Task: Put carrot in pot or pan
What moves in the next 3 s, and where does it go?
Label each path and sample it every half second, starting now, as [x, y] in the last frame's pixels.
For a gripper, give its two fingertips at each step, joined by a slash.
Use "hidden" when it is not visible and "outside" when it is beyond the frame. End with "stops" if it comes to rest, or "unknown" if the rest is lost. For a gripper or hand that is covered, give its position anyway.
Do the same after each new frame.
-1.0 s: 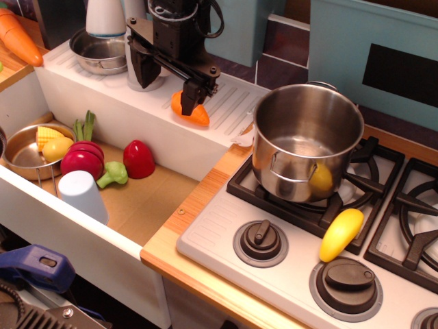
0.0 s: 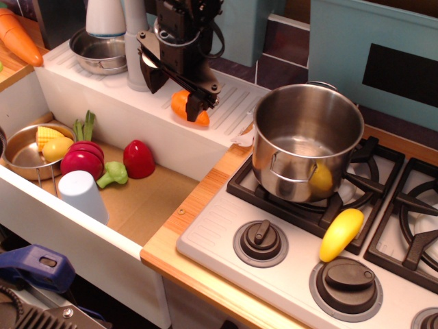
small orange toy carrot: [190, 109] [189, 108] [188, 106] [186, 108] [184, 112] [215, 80] [248, 52]
black robot gripper: [153, 93]/[191, 121] [157, 97]/[192, 122] [161, 100]/[193, 123] [166, 105]/[197, 125] [172, 113]/[200, 128] [200, 84]/[233, 99] [229, 60]/[269, 73]

